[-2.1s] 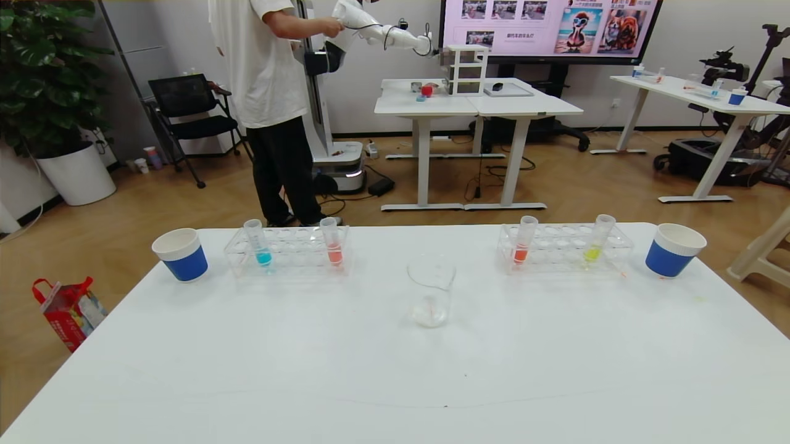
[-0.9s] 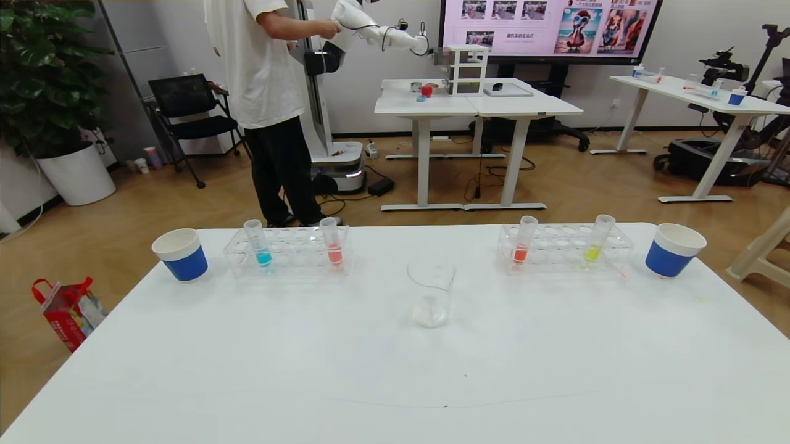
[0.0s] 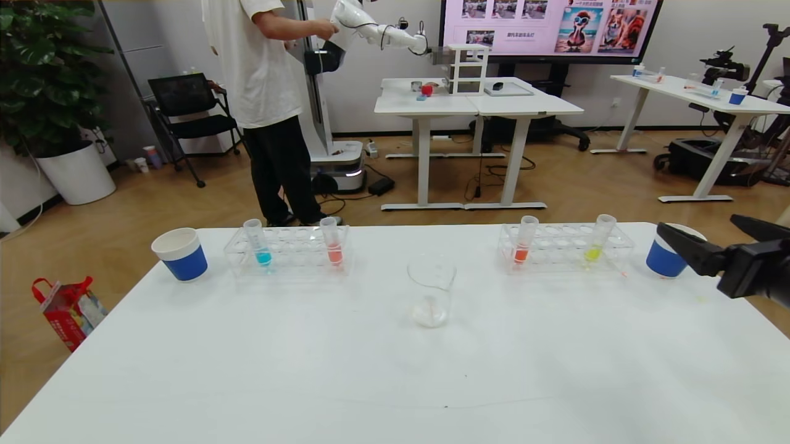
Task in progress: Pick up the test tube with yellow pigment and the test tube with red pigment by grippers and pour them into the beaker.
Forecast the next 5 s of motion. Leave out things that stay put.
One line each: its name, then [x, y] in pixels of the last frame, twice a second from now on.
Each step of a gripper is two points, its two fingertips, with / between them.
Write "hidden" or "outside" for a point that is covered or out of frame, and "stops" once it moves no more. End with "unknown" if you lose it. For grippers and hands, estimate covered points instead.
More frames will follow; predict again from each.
test tube with yellow pigment: [597, 242] [597, 242] [597, 242] [597, 242] [598, 241] [600, 237] [605, 221] [610, 199] [558, 173] [496, 176] [465, 196]
robot's right gripper: [664, 219]/[733, 215] [612, 214]/[668, 213] [586, 227]/[635, 225] [574, 221]/[618, 219] [578, 218]/[613, 217] [590, 215]/[602, 215] [597, 199]/[610, 199] [604, 175]/[617, 174] [546, 149]/[559, 144] [478, 162]/[489, 151] [444, 190]/[453, 174]

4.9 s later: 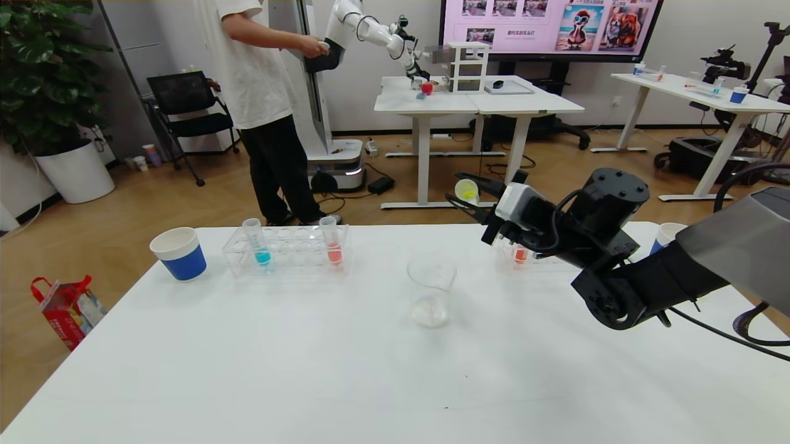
test tube with yellow pigment: [468, 192] [446, 217] [446, 219] [440, 216] [438, 220] [440, 221] [441, 219] [442, 217] [463, 168] [522, 144] [566, 177]
robot's right gripper: [448, 187]/[456, 172] [426, 214]/[432, 197] [427, 220]/[432, 204] [421, 218]/[425, 204] [420, 224]/[423, 211] [420, 227]/[423, 214] [421, 226]/[423, 215] [423, 225]/[425, 215] [440, 159]/[447, 143] [506, 117]/[523, 107] [554, 146]/[570, 144]

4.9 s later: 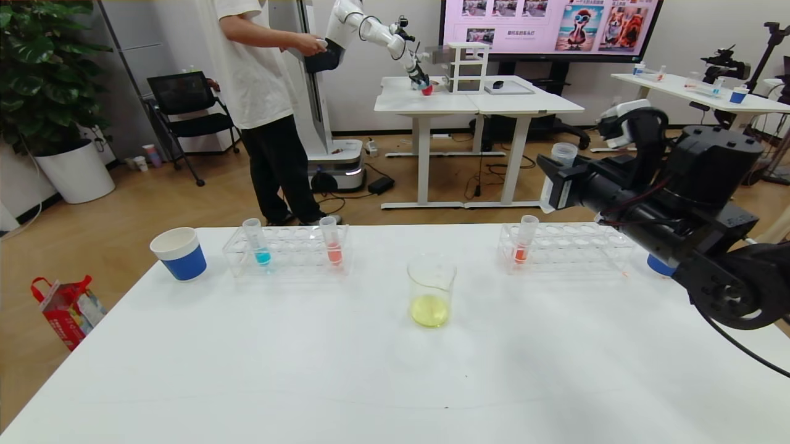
test tube with yellow pigment: [555, 179] [637, 170] [715, 190] [701, 209] [686, 226] [676, 237] [669, 245] stops
robot's right gripper: [544, 151]/[559, 148] [631, 141]/[648, 141] [704, 164]/[721, 166] [695, 185]/[711, 186] [682, 200]/[697, 202] [672, 205]/[694, 207] [654, 199]/[710, 204] [596, 168]/[650, 168] [598, 145]/[659, 143] [756, 73]/outside outside

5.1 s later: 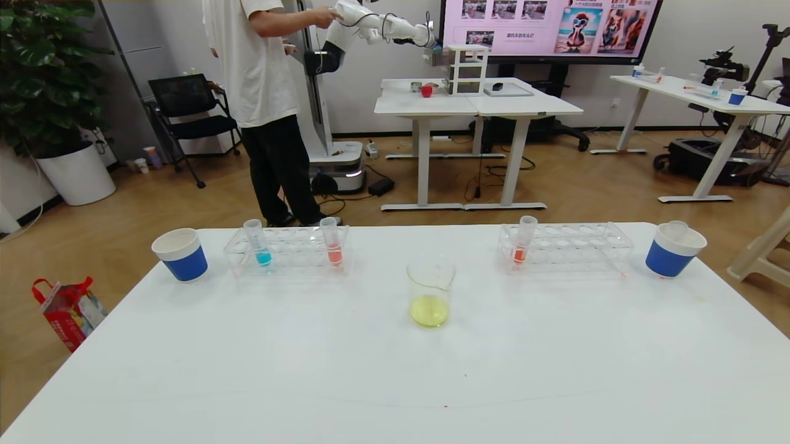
robot's left gripper: outside outside outside outside outside outside [31, 244]/[124, 248] [196, 221]/[268, 219] [276, 232]/[336, 232] [300, 231]/[354, 230] [305, 225]/[354, 224]

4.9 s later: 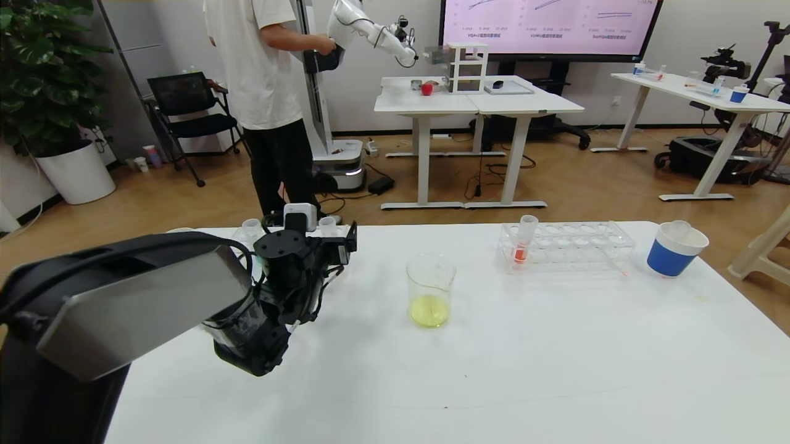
test tube with red pigment: [332, 244] [332, 244] [329, 235] [324, 221] [317, 196] [355, 203] [407, 203] [417, 212] [420, 213] [422, 214] [417, 220]
robot's left gripper: [304, 226]/[354, 225] [307, 228]/[355, 226] [324, 227]/[335, 226] [319, 212]/[332, 212] [309, 176]/[323, 176] [352, 178]/[365, 183] [419, 186]/[431, 198] [434, 199]/[441, 215] [438, 205]/[441, 221] [441, 209]/[443, 224] [437, 217]/[438, 230]

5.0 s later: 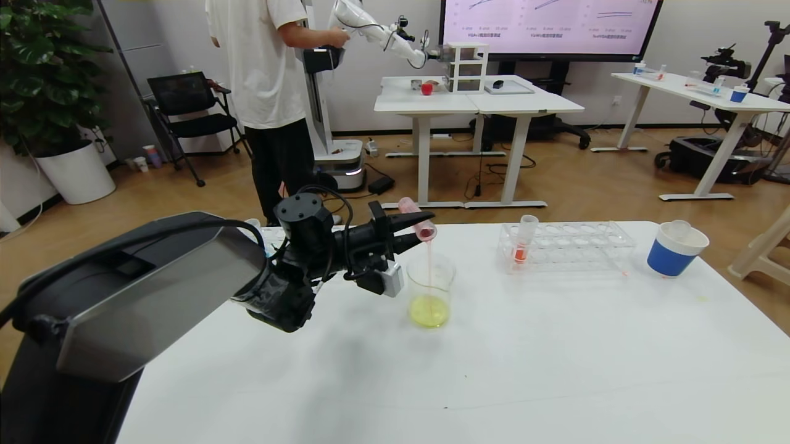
test tube with red pigment: [417, 220] [414, 220] [413, 221] [412, 218] [408, 211] [379, 187] [350, 195] [283, 182] [185, 178] [164, 198] [175, 223]
robot's left gripper: [437, 217]/[438, 230] [433, 218]/[433, 230] [432, 223]/[432, 233] [433, 222]/[432, 232] [429, 208]/[430, 219] [385, 163]/[396, 173] [345, 178]/[359, 180] [279, 162]/[294, 162] [173, 158]/[189, 156] [155, 183]/[171, 180] [166, 208]/[180, 205]

